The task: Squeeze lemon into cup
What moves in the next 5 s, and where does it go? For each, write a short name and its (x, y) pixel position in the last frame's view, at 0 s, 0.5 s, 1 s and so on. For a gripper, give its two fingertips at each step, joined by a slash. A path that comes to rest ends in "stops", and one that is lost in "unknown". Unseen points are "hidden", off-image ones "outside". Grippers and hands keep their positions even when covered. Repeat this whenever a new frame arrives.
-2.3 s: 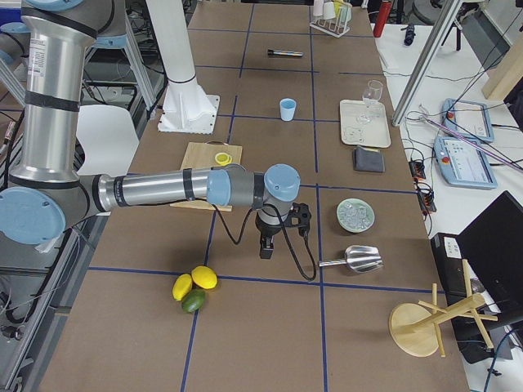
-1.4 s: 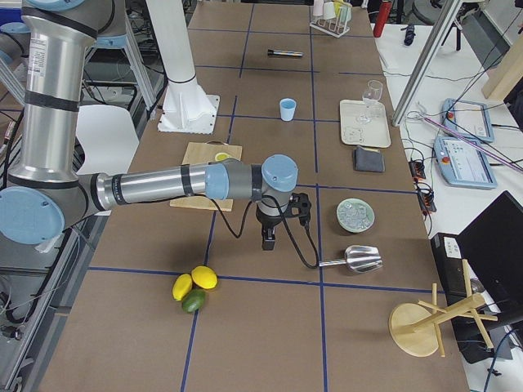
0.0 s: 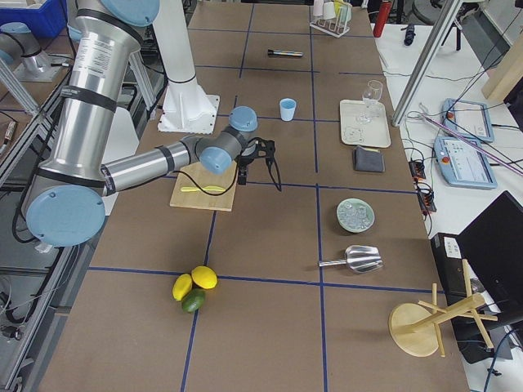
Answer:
robot's right gripper: (240, 157)/(237, 176) (222, 148)/(219, 165) (223, 145)/(220, 160) (224, 148)/(221, 162) (225, 151)/(222, 164) (225, 154)/(222, 164) (226, 154)/(223, 164) (226, 154)/(224, 163) (226, 155)/(225, 161) (227, 153)/(225, 160) (228, 151)/(226, 157)

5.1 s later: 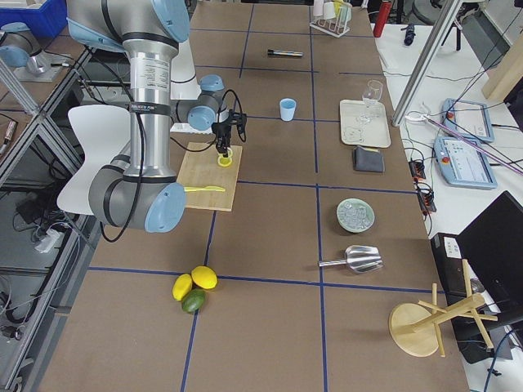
yellow lemon slice: (226, 152) (239, 138) (252, 124) (264, 114) (276, 108) (287, 101) hidden hidden hidden hidden hidden
robot's left gripper: outside outside outside outside outside outside outside outside outside/(292, 1) (297, 13)/(293, 19) (296, 32)/(294, 38)
robot's right gripper: (228, 150)/(226, 157) (231, 144)/(229, 151) (245, 127)/(243, 134) (268, 110)/(265, 116) (285, 100)/(282, 106) (292, 96)/(288, 103) (291, 97)/(288, 104) (291, 96)/(286, 105) (291, 98)/(286, 108) (285, 121)/(281, 137) (282, 161)/(282, 179)

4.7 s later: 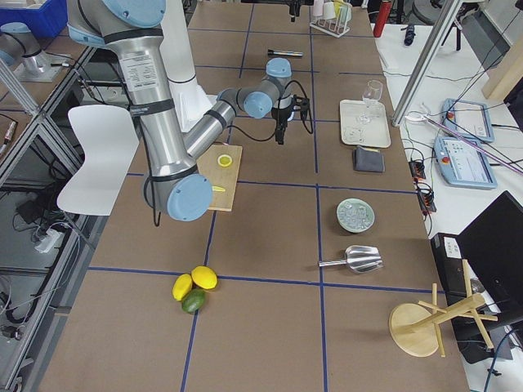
steel muddler with black tip: (285, 53) (285, 53) (285, 53) (285, 53) (285, 50) (286, 48) (288, 59) (290, 69) (292, 74) (294, 80) (295, 85)
robot's left gripper: (296, 20)/(293, 25) (296, 38)/(293, 45) (294, 47)/(292, 54) (294, 51)/(292, 55) (293, 53)/(292, 55) (296, 45)/(294, 47) (293, 59)/(289, 60) (299, 61)/(295, 63) (300, 60)/(297, 62) (302, 67)/(299, 69) (302, 74)/(299, 77)
robot's right gripper: (283, 136)/(281, 153) (279, 171)/(281, 190) (277, 178)/(279, 197) (276, 177)/(278, 196) (276, 176)/(278, 196) (276, 174)/(277, 194) (276, 175)/(277, 194) (274, 175)/(275, 195) (272, 174)/(272, 195) stops

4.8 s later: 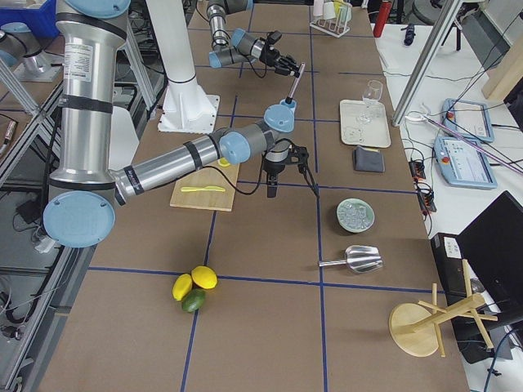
steel muddler with black tip: (296, 83) (294, 87) (293, 91) (291, 95) (295, 70) (301, 67) (303, 64) (305, 61) (293, 51) (283, 49) (281, 51)
robot's left gripper: (302, 71)/(300, 74) (299, 81)/(297, 84) (298, 85)/(295, 88) (298, 82)/(296, 85) (300, 58)/(297, 61) (307, 50)/(305, 53) (312, 59)/(310, 63) (319, 55)/(316, 59) (306, 49)/(305, 52) (292, 49)/(292, 51) (288, 51)/(288, 54)

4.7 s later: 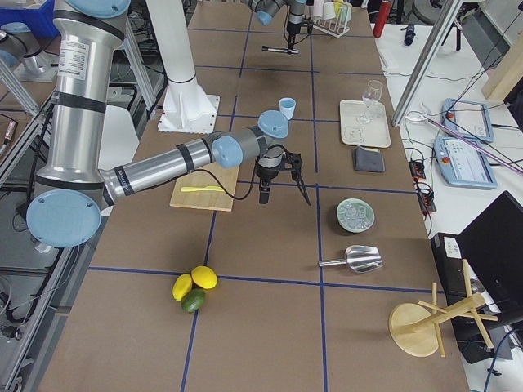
robot's left gripper: (289, 50)/(289, 53) (289, 52)/(288, 55) (290, 54)/(290, 57) (290, 55)/(290, 57) (290, 54)/(290, 57) (290, 54)/(290, 58) (299, 37)/(297, 46) (300, 8)/(297, 15) outside/(290, 2) outside outside
robot's right gripper: (264, 181)/(263, 202) (264, 181)/(262, 202) (264, 180)/(262, 201) (264, 179)/(262, 200) (263, 179)/(262, 200) (263, 179)/(262, 200) (264, 182)/(263, 203) (268, 201)/(268, 224) (268, 217)/(268, 243) (268, 221)/(267, 247) (268, 221)/(269, 247)

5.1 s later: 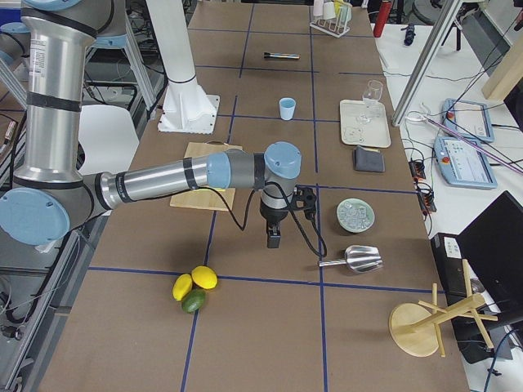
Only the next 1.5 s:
robot's right gripper: (268, 220)/(270, 246) (269, 220)/(273, 246) (271, 219)/(275, 244) (281, 210)/(287, 235)

